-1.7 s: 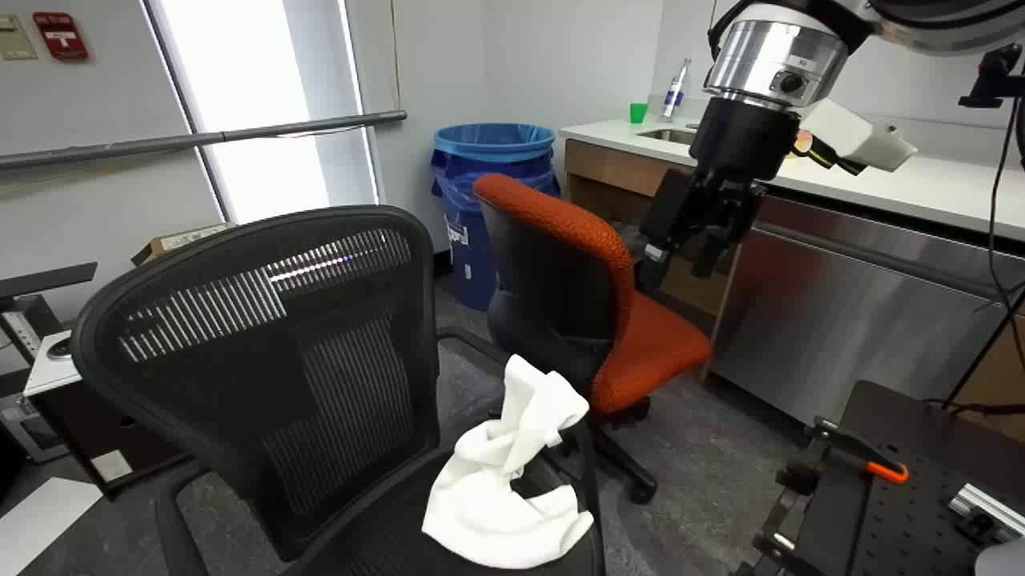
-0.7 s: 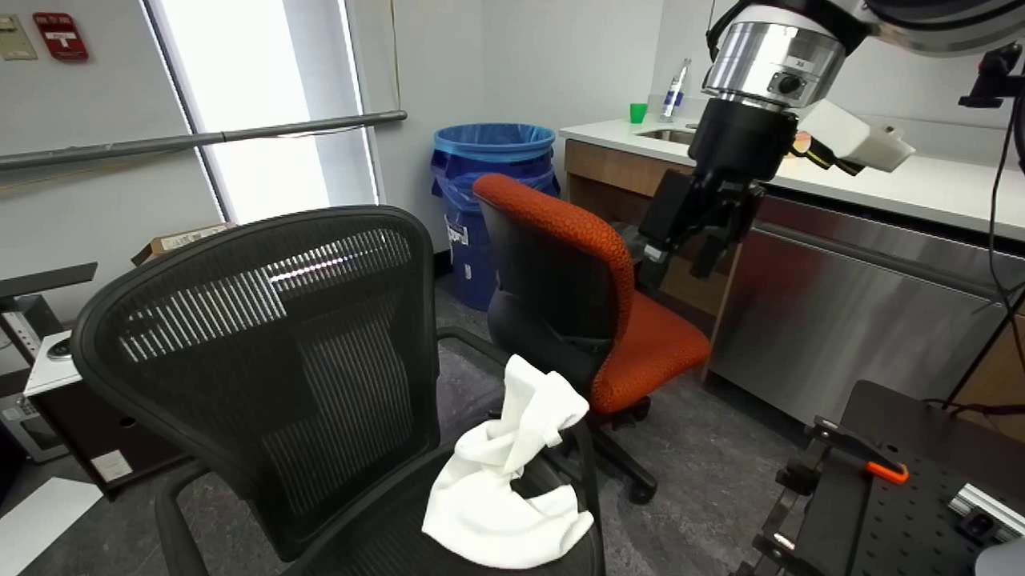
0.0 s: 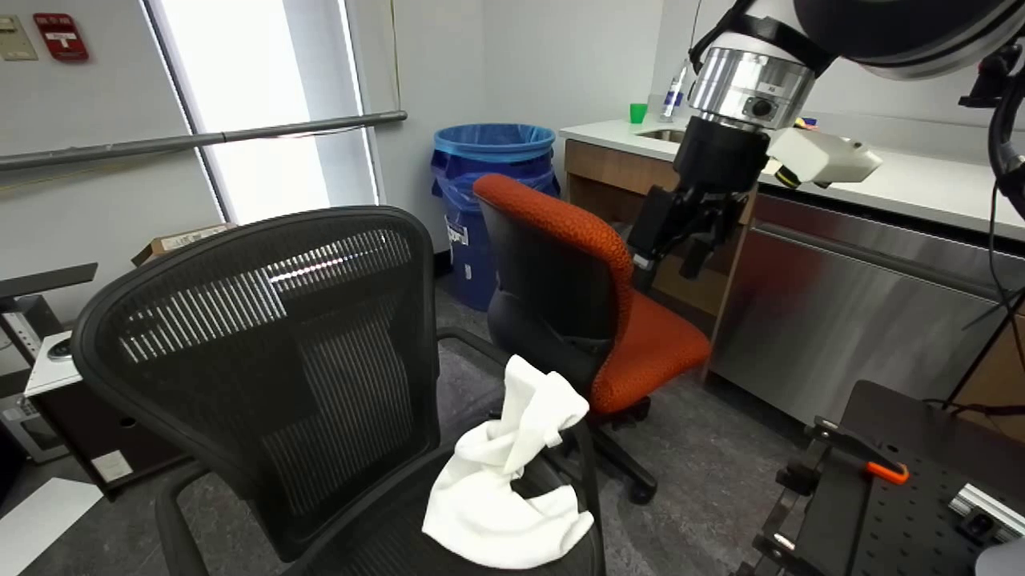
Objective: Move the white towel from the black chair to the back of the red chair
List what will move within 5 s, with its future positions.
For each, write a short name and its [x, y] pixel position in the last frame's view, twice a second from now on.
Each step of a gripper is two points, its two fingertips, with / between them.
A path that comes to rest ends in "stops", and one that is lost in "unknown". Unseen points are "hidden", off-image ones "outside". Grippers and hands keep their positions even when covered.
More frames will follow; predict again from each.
gripper: [685, 275]/[640, 286] [654, 271]/[608, 281] [647, 273]/[600, 284] [647, 275]/[600, 286] [627, 270]/[580, 281] [589, 279]/[546, 296] [580, 310]/[542, 332] [575, 332]/[538, 356] [569, 347]/[534, 372] [572, 358]/[537, 384] [569, 365]/[535, 391]

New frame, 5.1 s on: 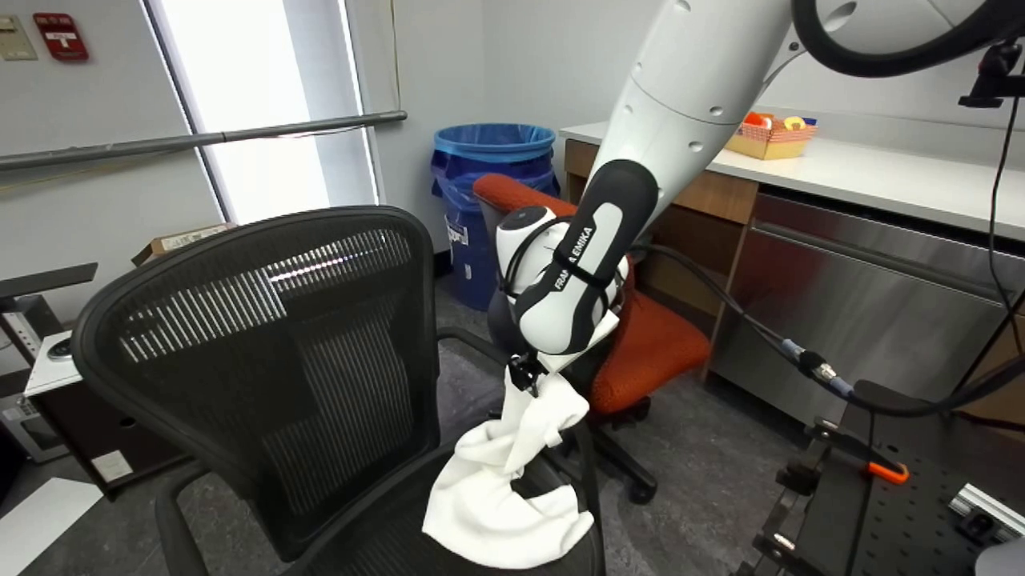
white towel: [506, 474] [505, 474] [504, 473] [499, 458] [490, 422] [494, 381] [504, 339] [513, 299] [522, 270] [527, 256] [526, 261]
gripper: [567, 367]/[535, 392] [550, 378]/[539, 387] [540, 376]/[540, 376] [530, 339]/[530, 339] [515, 251]/[515, 251] [476, 180]/[476, 180] [492, 117]/[492, 117] [551, 66]/[551, 66] [622, 47]/[622, 47] [645, 97]/[645, 97] [644, 97]/[644, 97]

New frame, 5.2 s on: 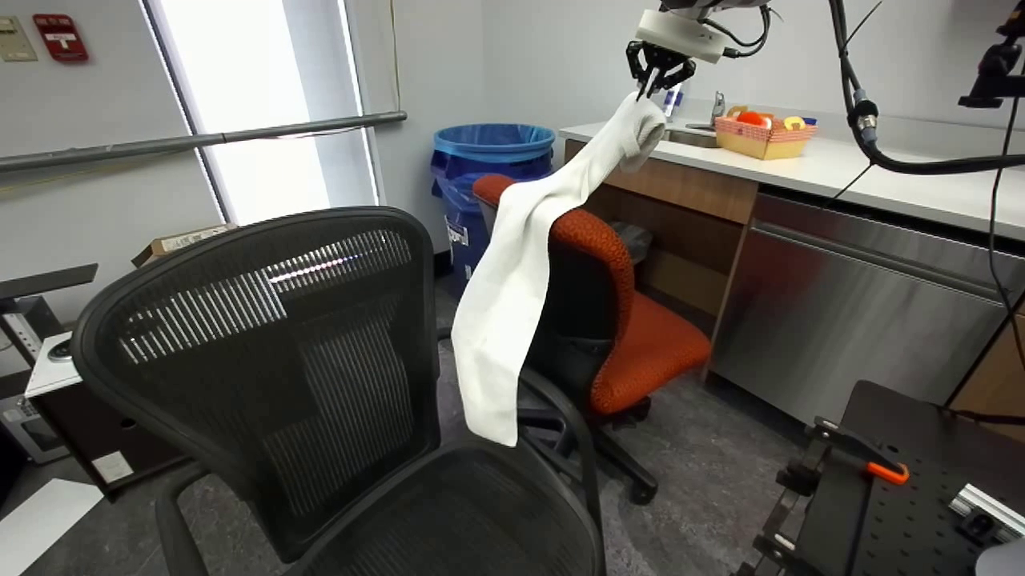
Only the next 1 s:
white towel: [525, 262] [522, 277] [519, 291]
gripper: [644, 97]/[644, 97] [645, 103]/[633, 99] [660, 103]/[621, 90]

